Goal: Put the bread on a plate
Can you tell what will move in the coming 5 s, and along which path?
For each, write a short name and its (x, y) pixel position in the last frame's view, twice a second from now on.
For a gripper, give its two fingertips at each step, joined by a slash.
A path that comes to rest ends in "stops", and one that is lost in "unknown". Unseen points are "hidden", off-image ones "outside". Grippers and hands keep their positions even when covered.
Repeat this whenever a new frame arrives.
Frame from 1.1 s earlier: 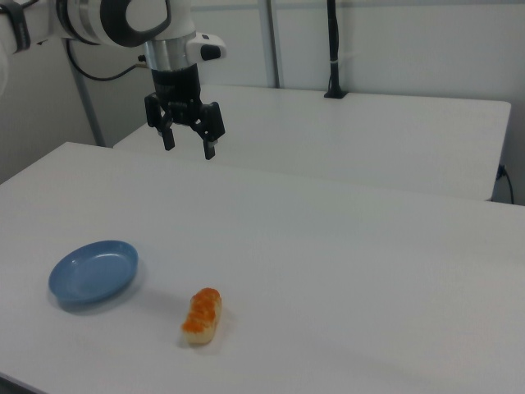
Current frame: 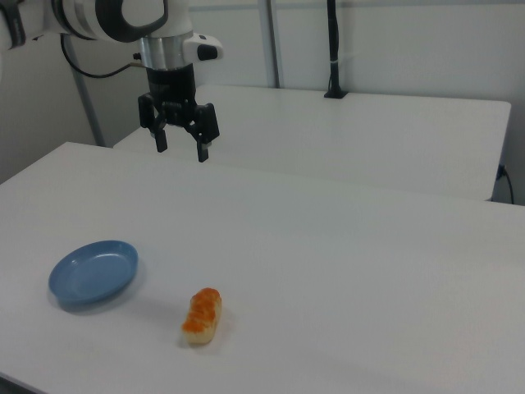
bread roll: (203, 316) (203, 316) (203, 316) (203, 316) (203, 316) (203, 316) (202, 315) (200, 315) (198, 314) (201, 285) (192, 264)
gripper: (201, 161)/(164, 152) (191, 170)/(154, 162) (180, 208)/(141, 199) (180, 245)/(139, 238) (207, 265)/(162, 259) (210, 280)/(166, 274) (214, 301)/(174, 295) (217, 316)/(180, 309) (209, 317)/(189, 314) (214, 290)/(203, 289) (192, 254)/(181, 253)

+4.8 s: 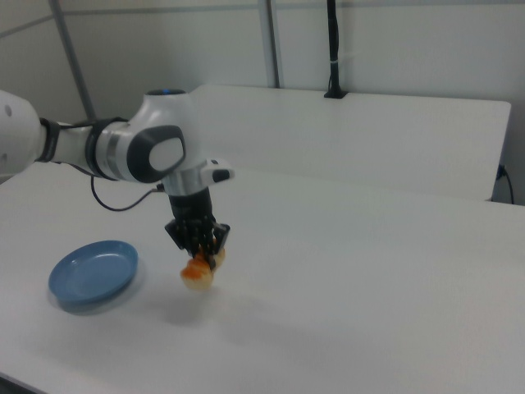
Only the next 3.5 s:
bread roll: (203, 263) (167, 264) (130, 265) (95, 265) stops
gripper: (210, 268)/(199, 267) (154, 248)/(142, 246) (120, 238)/(105, 236) (104, 257)/(80, 255) (113, 242)/(84, 238) (159, 193)/(128, 188) (201, 162)/(167, 154) (207, 160)/(171, 152)

